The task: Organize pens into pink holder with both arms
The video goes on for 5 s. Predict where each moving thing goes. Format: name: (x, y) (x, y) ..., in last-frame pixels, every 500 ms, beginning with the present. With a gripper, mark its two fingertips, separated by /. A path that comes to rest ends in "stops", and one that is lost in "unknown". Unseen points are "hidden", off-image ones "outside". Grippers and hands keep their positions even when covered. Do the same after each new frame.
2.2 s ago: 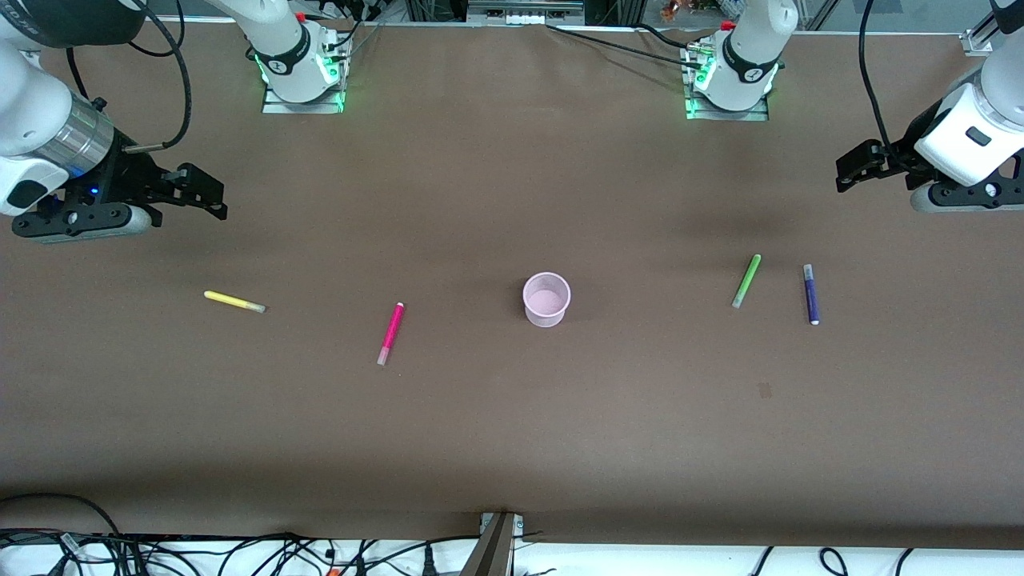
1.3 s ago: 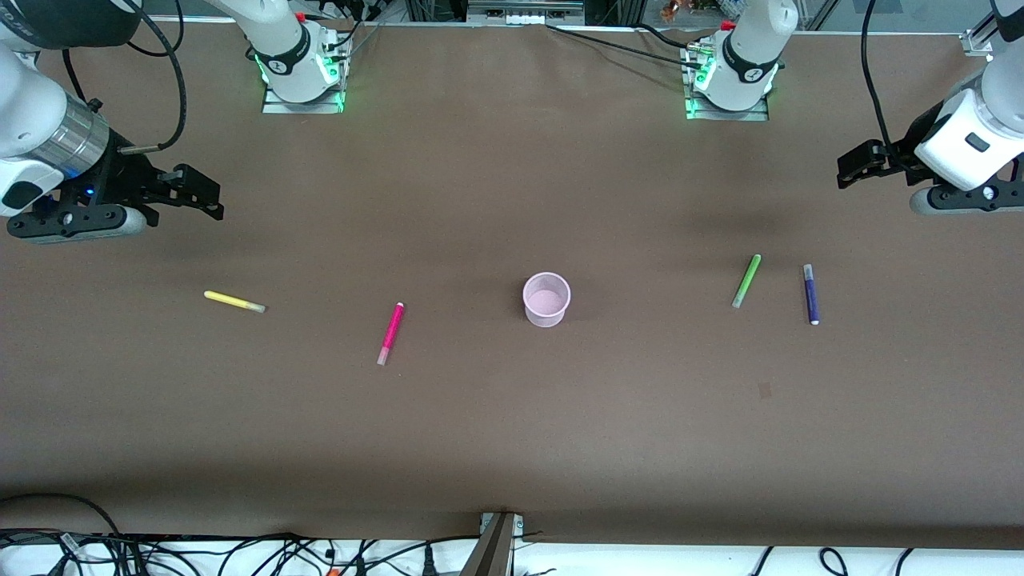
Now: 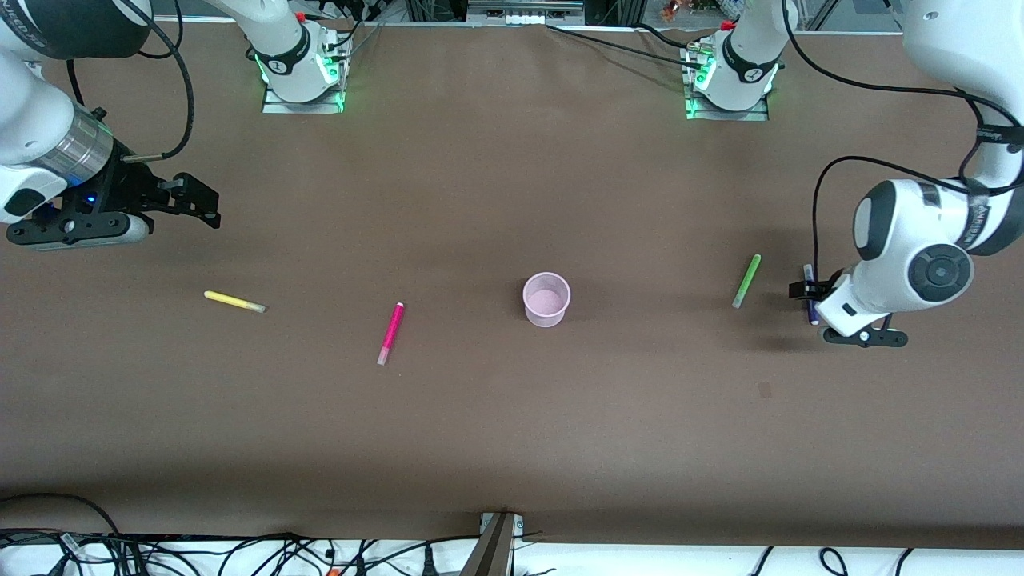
purple pen: (810, 294) (810, 294) (810, 294) (810, 294) (812, 292) (811, 285) (789, 270) (694, 262) (633, 276) (571, 289) (538, 297)
robot's left gripper: (798, 294)/(846, 296) (795, 302)/(841, 307) (797, 309)/(840, 317) (805, 313)/(825, 317) (810, 313)/(818, 315) (807, 307)/(816, 310) (776, 293)/(785, 296) (666, 286)/(674, 291) (570, 301)/(577, 307) (527, 307)/(532, 315) (519, 307)/(524, 315)
robot's right gripper: (154, 228)/(215, 223) (166, 226)/(226, 224) (178, 230)/(238, 229) (191, 238)/(250, 237) (199, 241)/(256, 239) (202, 243)/(259, 242) (214, 252)/(270, 250) (216, 253)/(271, 251) (228, 253)/(281, 251) (237, 254)/(289, 253) (284, 259)/(329, 268)

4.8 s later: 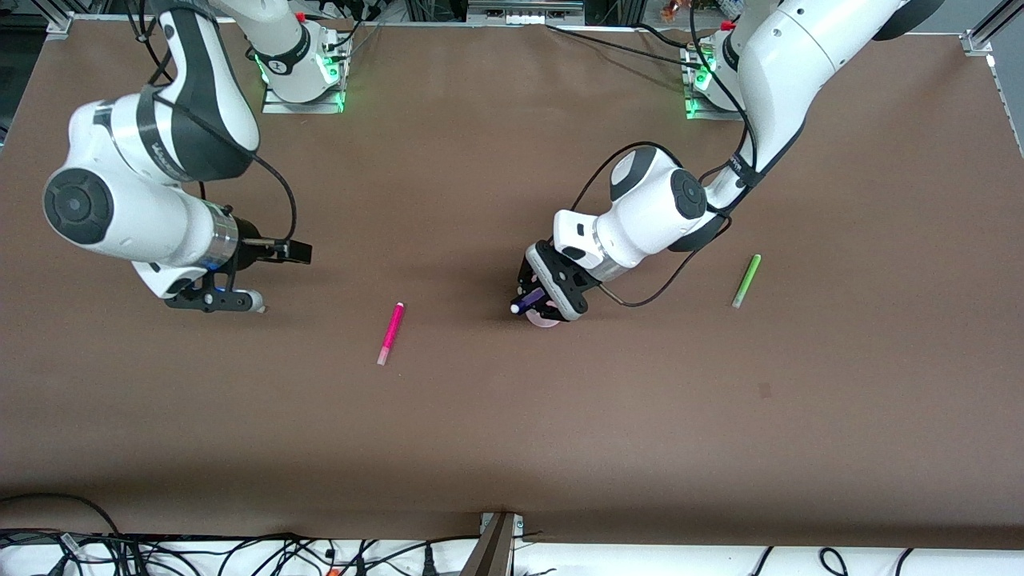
pink pen: (390, 333) (390, 333) (390, 333) (390, 333) (390, 333) (389, 333) (385, 334) (400, 329) (442, 317) (517, 284) (560, 275)
robot's left gripper: (515, 303)/(521, 311) (517, 307)/(522, 315) (512, 297)/(525, 319) (501, 276)/(528, 317) (538, 231)/(568, 273) (653, 220)/(700, 251) (778, 231)/(842, 247) (839, 219)/(909, 228) (841, 217)/(912, 226) (841, 218)/(912, 226) (859, 213)/(932, 217)
robot's right gripper: (259, 256)/(308, 259) (308, 265)/(348, 279) (351, 277)/(387, 296) (370, 292)/(403, 312) (385, 299)/(411, 315) (395, 304)/(408, 313) (399, 307)/(405, 310) (416, 298)/(422, 302) (469, 284)/(474, 291) (553, 258)/(556, 266) (593, 262)/(594, 270)

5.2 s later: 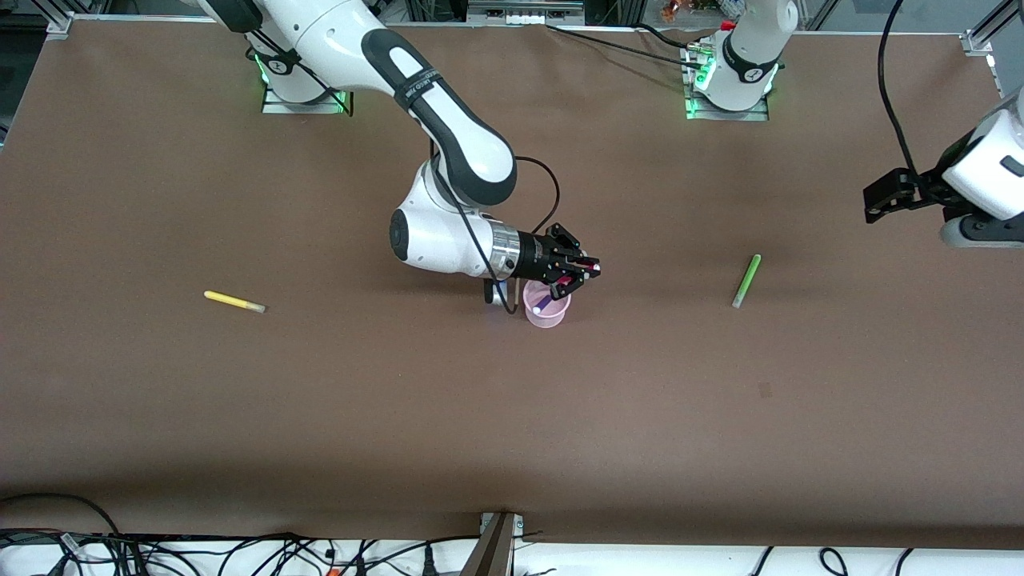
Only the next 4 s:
pink pen: (573, 272) (570, 276) (565, 285) (557, 289) stops
robot's left gripper: (869, 215)/(941, 216) (873, 199)/(940, 196) (855, 194)/(922, 190) (844, 194)/(910, 189) stops
robot's right gripper: (595, 264)/(596, 273) (593, 269)/(594, 277) (588, 275)/(589, 283) (580, 282)/(581, 294) (577, 275)/(579, 310) (520, 290)/(529, 336) (436, 276)/(464, 312) (289, 257)/(334, 269) (191, 214)/(247, 215)

